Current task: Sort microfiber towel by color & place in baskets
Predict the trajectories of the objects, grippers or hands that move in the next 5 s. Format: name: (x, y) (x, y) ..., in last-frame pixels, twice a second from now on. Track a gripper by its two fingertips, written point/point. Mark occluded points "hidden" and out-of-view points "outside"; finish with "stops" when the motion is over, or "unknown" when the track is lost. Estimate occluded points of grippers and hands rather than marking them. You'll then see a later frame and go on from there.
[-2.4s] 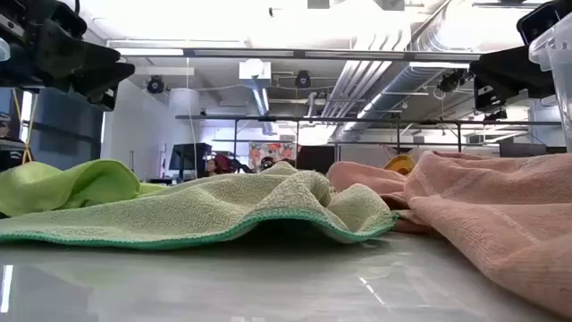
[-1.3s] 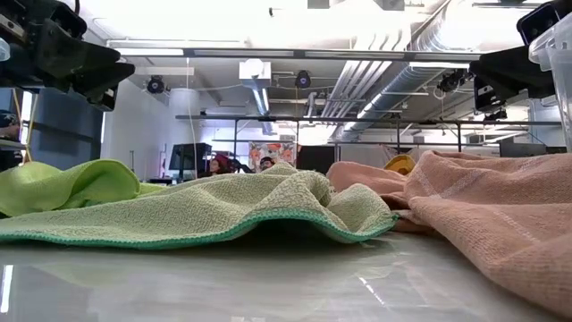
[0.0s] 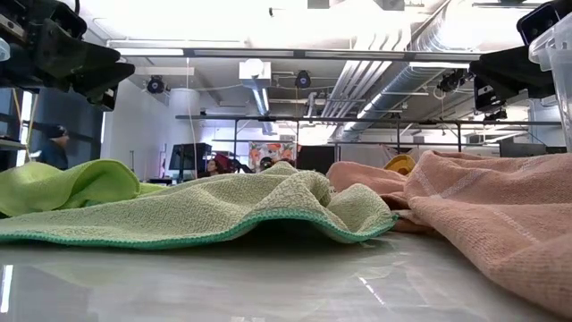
pale green towel with teal edge: (214, 209) (214, 209) (214, 209) (214, 209) (214, 209) (214, 209) (213, 214) (190, 169) hidden hidden hidden
lime green towel: (63, 190) (63, 190) (63, 190) (63, 190) (63, 190) (63, 190) (63, 189) (54, 191) (46, 194) stops
robot's left gripper: (132, 68)/(119, 57) (131, 68)/(118, 57) (132, 68)/(119, 57) (139, 26)/(129, 8) (181, 18)/(176, 6) (249, 93)/(244, 86) (233, 221)/(222, 225) (214, 178)/(214, 178) outside outside outside

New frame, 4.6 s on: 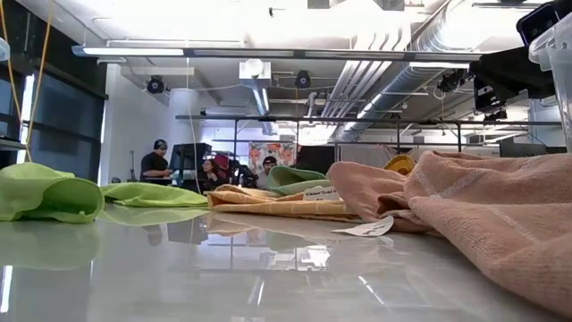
robot's left gripper: outside outside outside outside outside outside outside outside outside outside (414, 91)/(427, 77)

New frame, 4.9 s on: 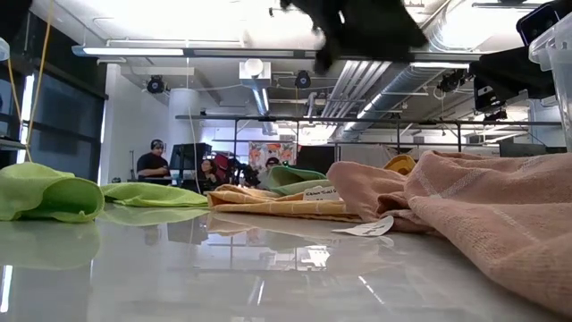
salmon pink towel: (487, 215) (487, 215) (487, 215) (487, 215) (487, 215) (487, 215) (488, 216) (490, 218) (483, 199) (396, 55) hidden
robot's left gripper: (415, 67)/(425, 54) (408, 141)/(432, 127) (332, 55)/(351, 35) (253, 24)/(263, 12) (223, 42)/(231, 40) (205, 32)/(212, 28) (166, 17)/(167, 13) outside outside outside outside
robot's right gripper: (478, 65)/(470, 70) (478, 65)/(470, 70) (458, 77)/(453, 79) (454, 16)/(451, 25) outside outside (384, 109)/(392, 130) (448, 231)/(452, 232) (413, 175)/(415, 176) outside outside

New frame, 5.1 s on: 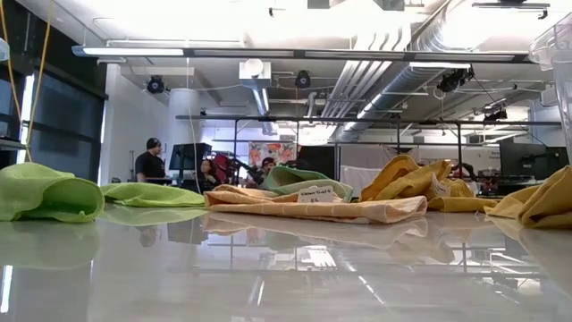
mustard yellow towel: (542, 203) (542, 203) (542, 203) (542, 203) (542, 203) (542, 203) (542, 203) (542, 203) (542, 202) (520, 196) (468, 180)
robot's right gripper: outside outside outside outside outside outside (482, 40)/(497, 53) (562, 166)/outside (566, 224)/outside (537, 220)/(541, 220) (444, 173)/(445, 173)

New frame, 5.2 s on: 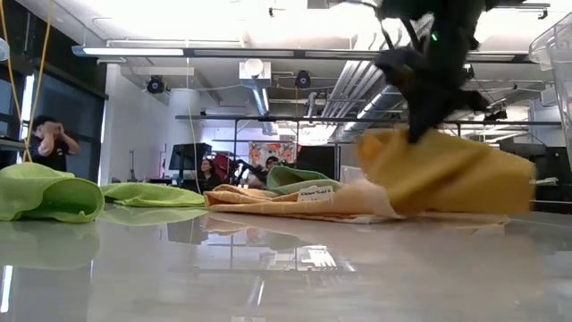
mustard yellow towel: (447, 174) (382, 57) hidden hidden hidden (550, 18) hidden hidden hidden hidden hidden
light orange checked towel: (317, 203) (331, 191) (314, 207) stops
robot's right gripper: (412, 143)/(414, 144) (374, 30)/(375, 31) outside outside outside outside outside outside outside outside outside

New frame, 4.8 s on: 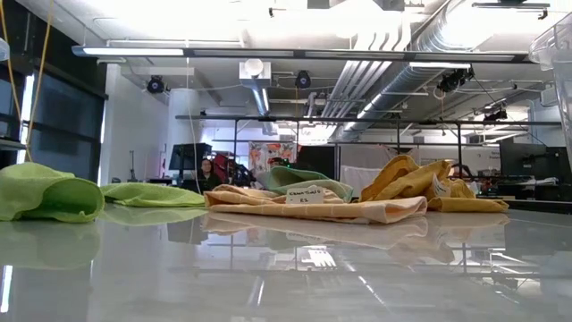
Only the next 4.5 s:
clear plastic bin: (559, 103) (559, 103) (548, 116) stops
robot's left gripper: outside outside outside outside outside outside (159, 51)/(174, 50) (75, 119)/(90, 127) (26, 156)/(51, 167) (28, 193)/(48, 201)

